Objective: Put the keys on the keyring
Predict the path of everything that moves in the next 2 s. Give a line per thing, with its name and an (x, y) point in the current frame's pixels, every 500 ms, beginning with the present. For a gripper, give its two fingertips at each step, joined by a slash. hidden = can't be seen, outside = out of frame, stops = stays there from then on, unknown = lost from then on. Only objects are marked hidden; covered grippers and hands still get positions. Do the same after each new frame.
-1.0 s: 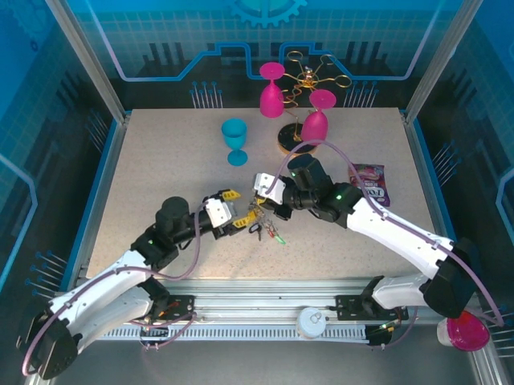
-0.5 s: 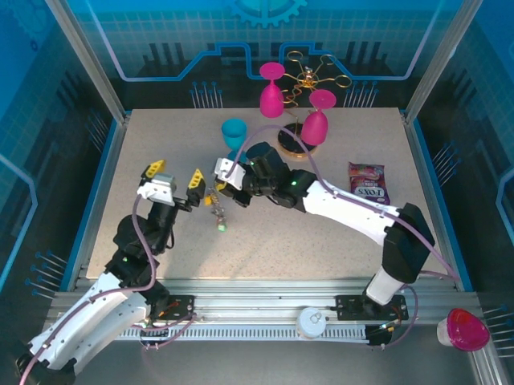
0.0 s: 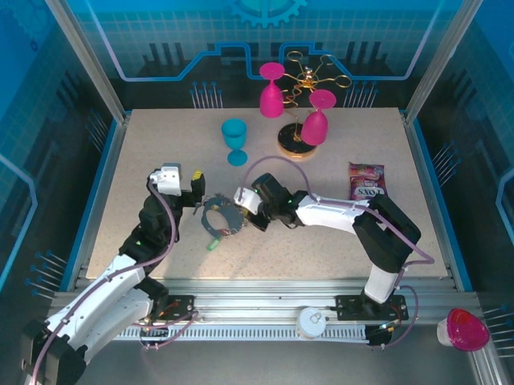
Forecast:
metal keyring with keys: (222, 219) (240, 224) (247, 225) stops
robot's left gripper: (166, 170)/(196, 171) (163, 178)/(195, 178) (153, 192)/(183, 189) (167, 189)/(195, 189) (165, 181)/(193, 180)
robot's right gripper: (248, 214)/(248, 214) (287, 223)/(288, 216) (318, 189)/(333, 178) (329, 188)/(347, 182) (331, 182)/(352, 177)

